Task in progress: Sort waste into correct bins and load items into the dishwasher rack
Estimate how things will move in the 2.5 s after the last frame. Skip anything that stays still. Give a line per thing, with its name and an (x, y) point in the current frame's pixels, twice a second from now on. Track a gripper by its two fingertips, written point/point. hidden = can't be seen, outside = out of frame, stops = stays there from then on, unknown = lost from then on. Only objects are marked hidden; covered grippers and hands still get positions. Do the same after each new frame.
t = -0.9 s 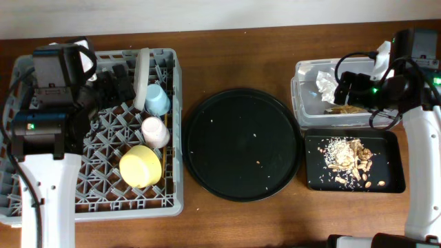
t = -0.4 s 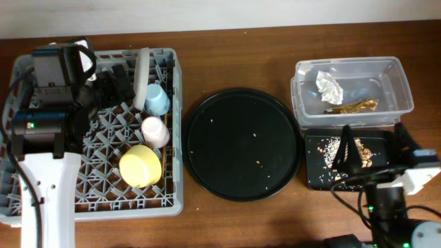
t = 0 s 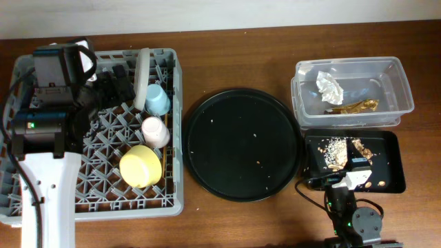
robot's left gripper: (86, 89)/(127, 77) (86, 90)/(127, 78) (53, 133)/(103, 119) (83, 154)/(123, 147) (106, 161)/(143, 156) (103, 161)/(141, 156)
robot's right gripper: (310, 143)/(347, 140) (304, 151)/(340, 146) stops

